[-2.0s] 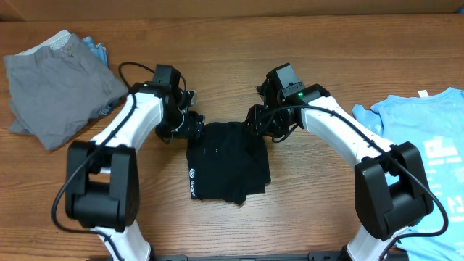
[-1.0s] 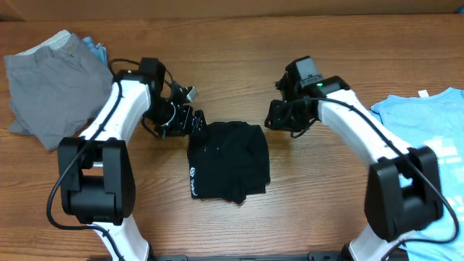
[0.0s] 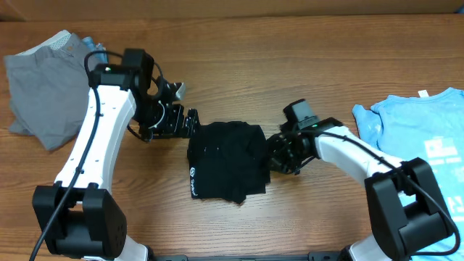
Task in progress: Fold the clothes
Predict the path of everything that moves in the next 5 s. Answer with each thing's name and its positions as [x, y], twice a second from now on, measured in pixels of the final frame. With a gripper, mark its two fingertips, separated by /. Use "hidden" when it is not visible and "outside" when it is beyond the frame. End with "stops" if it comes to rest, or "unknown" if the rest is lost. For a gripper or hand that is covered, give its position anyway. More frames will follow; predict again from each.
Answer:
folded black garment: [228, 161] [228, 161] [235, 160] [239, 159] [240, 159] [245, 159] [229, 146] [167, 97] [99, 51] [64, 39] [48, 23]
robot's left gripper: [171, 138]/[201, 135] [184, 164]/[211, 154] [199, 166]/[223, 154] [213, 167]/[231, 153] [214, 170]/[233, 152] [227, 164]/[234, 158] [225, 160]/[228, 158] [161, 90]/[163, 88] [71, 39]/[72, 37] [55, 39]/[55, 36] [19, 5]/[19, 2]
robot's right gripper: [262, 165]/[264, 166] [259, 152]/[262, 153] [256, 148]/[259, 149] [247, 160]/[250, 161] [248, 171]/[248, 172] [247, 171]/[248, 172] [245, 174]/[246, 174] [239, 129]/[241, 130] [240, 129]/[242, 130] stops

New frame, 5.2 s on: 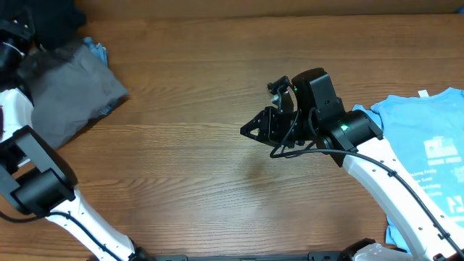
folded black garment: [42, 16] [64, 48] [61, 54] [68, 78] [67, 79] [65, 80] [63, 85] [61, 87] stops
robot's left gripper: [28, 17]/[29, 14] [63, 50]/[63, 47] [51, 58]/[52, 54] [52, 104]/[58, 85] [5, 118]/[14, 88] [41, 80]/[41, 80] [51, 104]/[60, 94] [18, 69]/[47, 55] [87, 125]/[139, 127] [74, 147]/[129, 141] [76, 143]/[130, 137]
robot's right gripper: [242, 132]/[244, 133] [242, 133]/[244, 133] [242, 133]/[244, 133] [243, 134]/[245, 134] [243, 135]/[245, 135] [243, 134]/[245, 135] [244, 135]/[245, 136] [257, 121]/[259, 121] [278, 91]/[312, 86] [286, 95]/[326, 89] [286, 100]/[326, 94]

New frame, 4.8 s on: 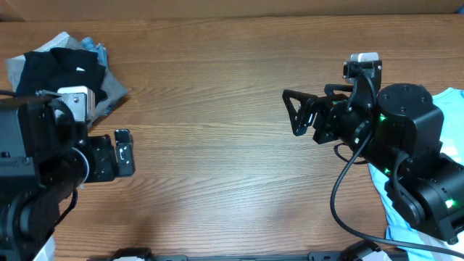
robot's left gripper: [75, 144]/[129, 139] [78, 140]/[131, 134] [79, 138]/[132, 132] [79, 138]/[132, 133] [79, 139]/[132, 133] [79, 139]/[132, 133] [79, 138]/[132, 132] [80, 138]/[132, 132] [79, 138]/[132, 132] [81, 138]/[133, 133] [67, 137]/[122, 130]
robot's right gripper: [286, 95]/[326, 89] [291, 107]/[332, 102] [305, 105]/[350, 96] [312, 105]/[358, 96] [308, 141]/[348, 132] [320, 157]/[358, 147] [311, 152]/[347, 144] [304, 157]/[339, 148] stops

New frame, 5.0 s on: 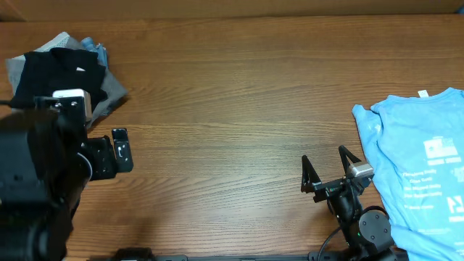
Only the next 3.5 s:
robot's left gripper: [67, 137]/[122, 130] [80, 128]/[131, 124] [94, 154]/[140, 150] [110, 154]/[151, 151] [113, 155]/[154, 152] stops

